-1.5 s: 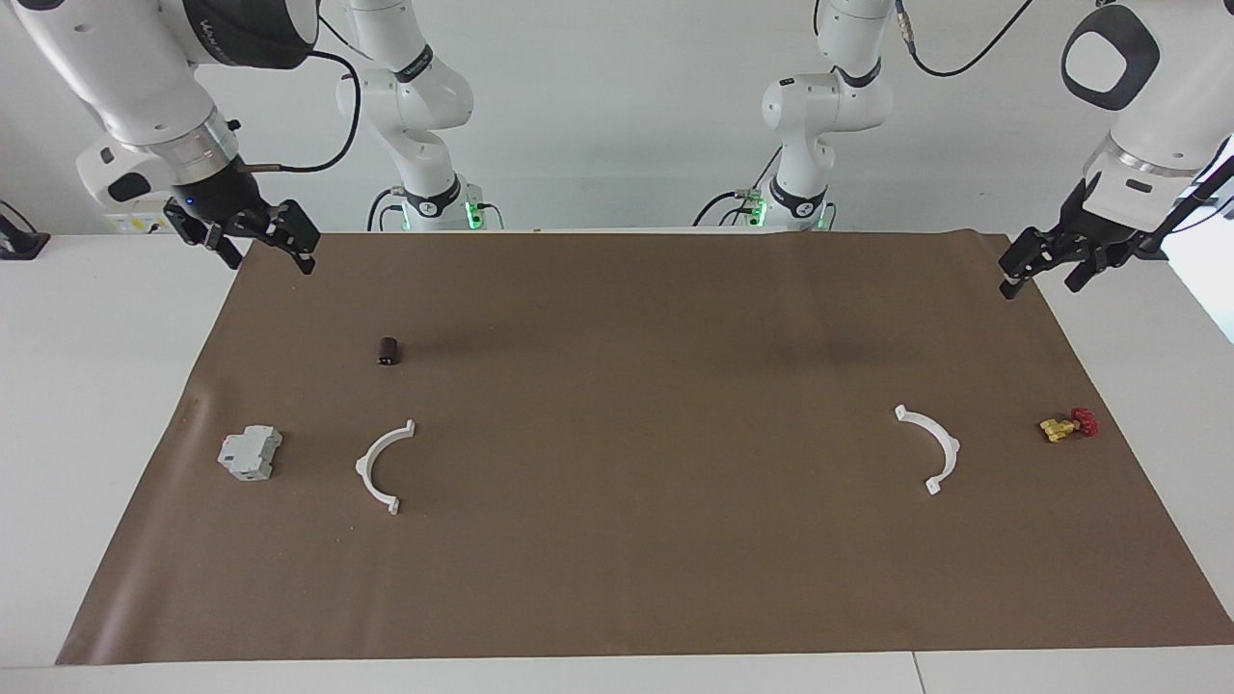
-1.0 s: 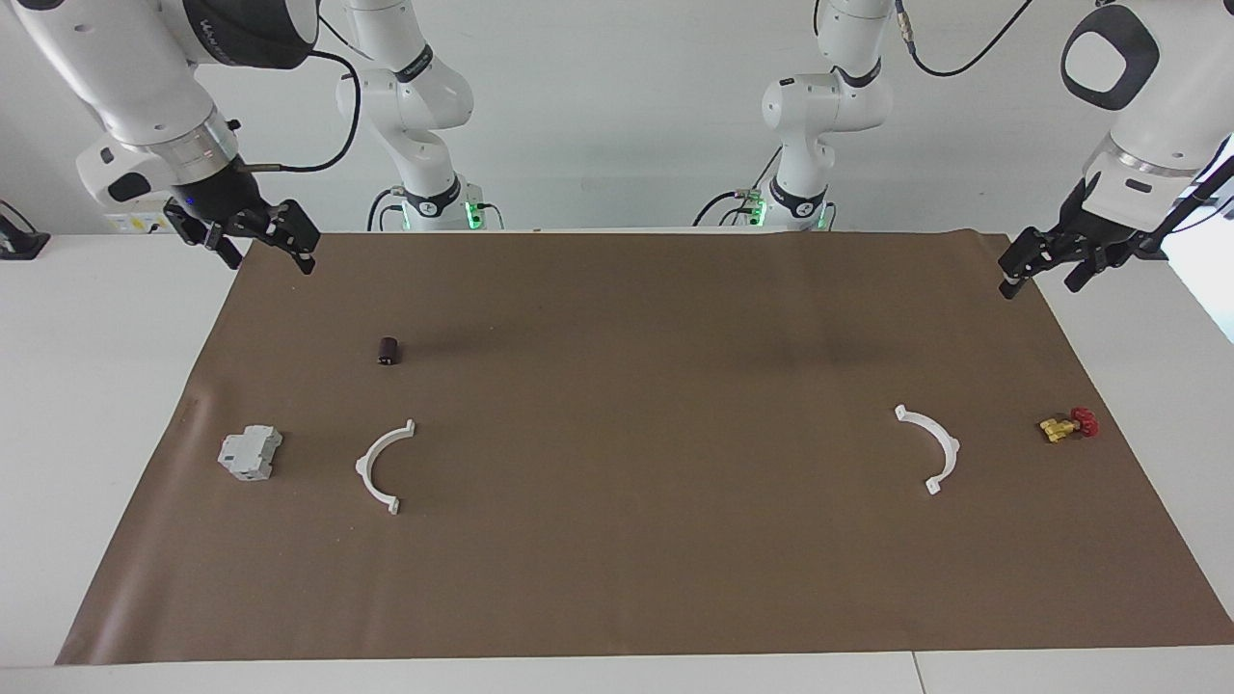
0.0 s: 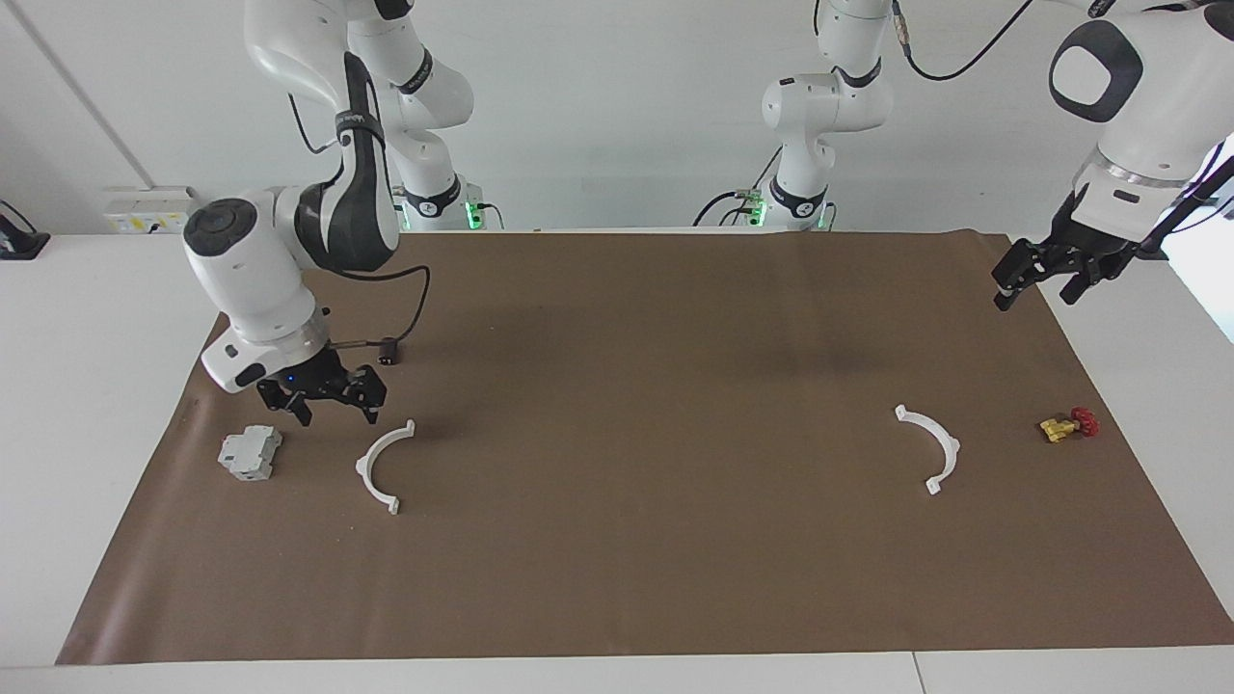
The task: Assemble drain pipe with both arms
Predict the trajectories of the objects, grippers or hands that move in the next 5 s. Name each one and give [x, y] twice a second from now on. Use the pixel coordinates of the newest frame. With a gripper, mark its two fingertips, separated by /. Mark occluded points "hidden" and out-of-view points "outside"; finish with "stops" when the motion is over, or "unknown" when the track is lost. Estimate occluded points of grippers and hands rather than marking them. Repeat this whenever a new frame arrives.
white half-ring pipe clamp: [384, 467] [384, 467] [384, 467] [384, 466] [384, 464] [395, 460] [511, 437] [621, 417] [656, 425] [663, 434] [663, 436]
white half-ring pipe clamp: [929, 447] [929, 447] [929, 447] [930, 447] [931, 447] [937, 446] [952, 428] [942, 418] [871, 430] [809, 447] [754, 450]
robot's left gripper: [1007, 306]/[1068, 300] [971, 379]/[1027, 372] [949, 435]/[1003, 428] [937, 448]/[988, 442] [946, 449]/[960, 448] [960, 447]/[971, 446] [977, 426]/[989, 425] [955, 421]/[967, 420] [878, 434]/[891, 433] [811, 456]/[823, 455] [766, 455]/[779, 455]
robot's right gripper: [309, 422]/[371, 420] [333, 469]/[388, 464] [341, 469]/[381, 465] [347, 467]/[382, 464] [357, 468]/[374, 467] [372, 467]/[386, 465] [505, 434]/[519, 434] [618, 416]/[631, 417] [625, 431]/[638, 431] [637, 439]/[656, 438] [562, 442]/[620, 439]

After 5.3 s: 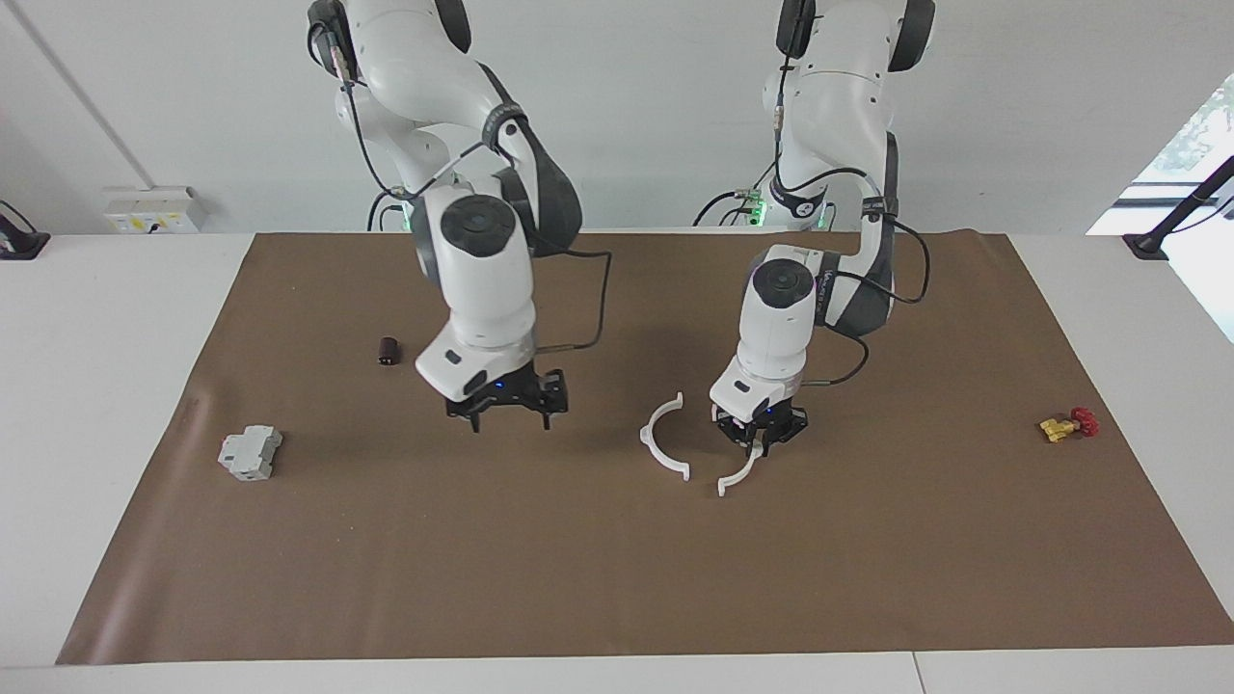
white half-ring pipe clamp: [737, 449] [722, 443] [712, 439] stops
robot's left gripper: [748, 453]/[760, 453] [733, 449]/[745, 450] [723, 444]/[735, 445] [722, 443]/[733, 443] [720, 441]/[731, 441] [718, 439]/[730, 439] [716, 439]/[728, 439] [715, 441]/[727, 441] [714, 442]/[726, 442] [704, 442]/[736, 442] [745, 442]/[800, 438]
robot's right gripper: [459, 418]/[525, 417] [310, 304]/[384, 309] [265, 257]/[337, 263] [262, 255]/[333, 260] [261, 257]/[332, 261] [259, 254]/[330, 259] [236, 245]/[306, 253] stops

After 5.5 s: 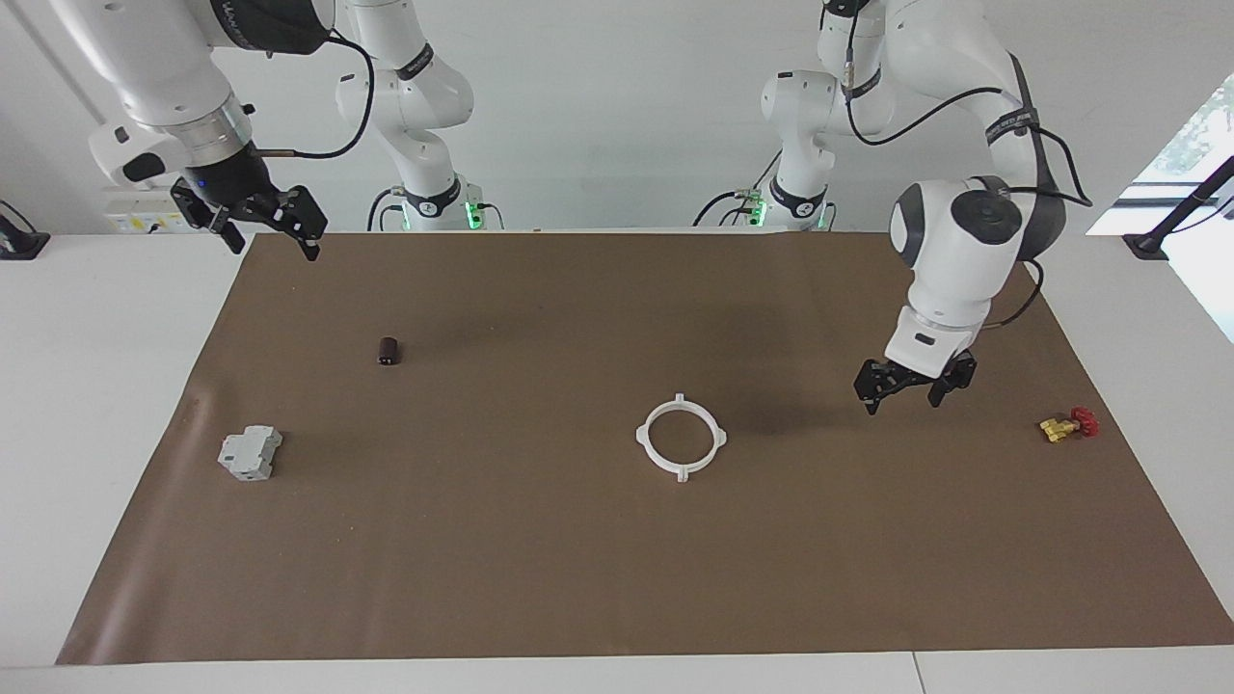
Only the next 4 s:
robot's left gripper: [872, 412]/[930, 404] [962, 360]/[1020, 354] [1030, 300]/[1089, 294] [1028, 284]/[1088, 278] [1025, 279]/[1083, 272] [1006, 281]/[1069, 275] [1011, 281]/[1073, 274] [1012, 279]/[1075, 273] [996, 279]/[1060, 274]

